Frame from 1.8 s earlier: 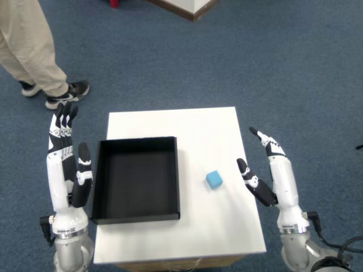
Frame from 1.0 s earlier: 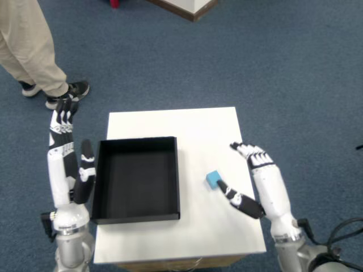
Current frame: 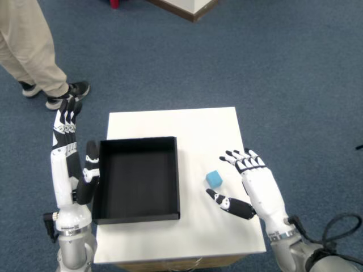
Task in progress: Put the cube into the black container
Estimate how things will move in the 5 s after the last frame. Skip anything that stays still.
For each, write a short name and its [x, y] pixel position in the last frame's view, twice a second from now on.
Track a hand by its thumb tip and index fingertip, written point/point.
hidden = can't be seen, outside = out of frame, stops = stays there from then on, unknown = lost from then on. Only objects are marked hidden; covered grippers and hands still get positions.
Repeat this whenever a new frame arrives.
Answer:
left robot hand: [91, 143]/[65, 101] [90, 142]/[64, 99] [88, 138]/[64, 94] [84, 142]/[61, 97] [81, 146]/[58, 99] [86, 148]/[62, 99] [88, 149]/[64, 100] [87, 150]/[63, 100] [90, 151]/[65, 101] stops
right robot hand: [208, 190]/[221, 158] [201, 184]/[214, 155] [201, 181]/[214, 154] [207, 188]/[221, 164] [212, 194]/[226, 173] [210, 197]/[224, 177] [205, 196]/[219, 177] [201, 191]/[216, 172] [201, 190]/[216, 172] [202, 190]/[217, 175] [205, 191]/[219, 178]

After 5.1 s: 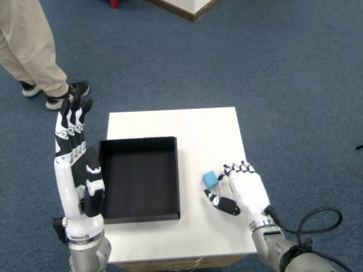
blue cube: [210, 180] [208, 180] [206, 181] [205, 181] [205, 181] [205, 181] [204, 181] [202, 181] stops
left robot hand: [91, 149]/[66, 100] [92, 150]/[68, 101] [94, 151]/[69, 102] [97, 152]/[73, 103] [102, 153]/[79, 104] [107, 154]/[85, 105] [112, 153]/[90, 106] [115, 153]/[92, 106] [116, 153]/[94, 106] [118, 155]/[96, 107] [118, 156]/[96, 108]
right robot hand: [206, 192]/[220, 179] [203, 189]/[217, 177] [199, 187]/[214, 175] [198, 187]/[213, 174] [199, 189]/[214, 177] [200, 191]/[216, 179] [197, 194]/[214, 181] [193, 193]/[210, 180] [192, 188]/[208, 176] [192, 184]/[208, 173] [193, 183]/[208, 172]

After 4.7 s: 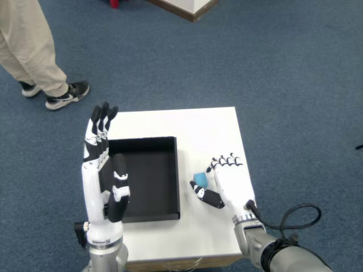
blue cube: [201, 181] [201, 181] [201, 180] [201, 180] [200, 181] [200, 181] [199, 182] [198, 182] [196, 182] [193, 178] [185, 170]
left robot hand: [119, 155]/[97, 108] [118, 156]/[96, 107] [117, 157]/[95, 107] [117, 158]/[94, 108] [119, 160]/[96, 110] [120, 161]/[97, 111] [121, 162]/[98, 112] [120, 161]/[98, 110] [119, 160]/[96, 110] [117, 159]/[93, 109] [112, 156]/[88, 107]
right robot hand: [192, 182]/[208, 171] [193, 184]/[208, 173] [195, 186]/[209, 176] [195, 187]/[208, 177] [196, 188]/[208, 179] [196, 189]/[209, 180] [195, 189]/[208, 180] [194, 189]/[206, 180] [191, 186]/[204, 178] [188, 182]/[201, 172] [181, 175]/[194, 164]

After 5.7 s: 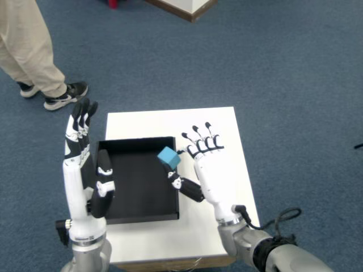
blue cube: [169, 158] [156, 155] [148, 154] [148, 159] [151, 165] [154, 170] [144, 188] [135, 203] stops
left robot hand: [103, 151]/[78, 104] [98, 150]/[73, 104] [102, 152]/[78, 104] [107, 156]/[85, 106] [113, 161]/[92, 109] [117, 167]/[98, 112] [118, 166]/[97, 111] [117, 165]/[95, 110] [106, 162]/[86, 110] [94, 158]/[71, 109] [82, 154]/[57, 108]
right robot hand: [166, 166]/[179, 152] [153, 164]/[166, 148] [145, 163]/[158, 146] [145, 167]/[158, 150] [147, 172]/[159, 156] [150, 177]/[161, 162] [150, 180]/[161, 163] [151, 182]/[160, 161] [156, 181]/[164, 146] [185, 170]/[194, 134] [215, 159]/[224, 121]

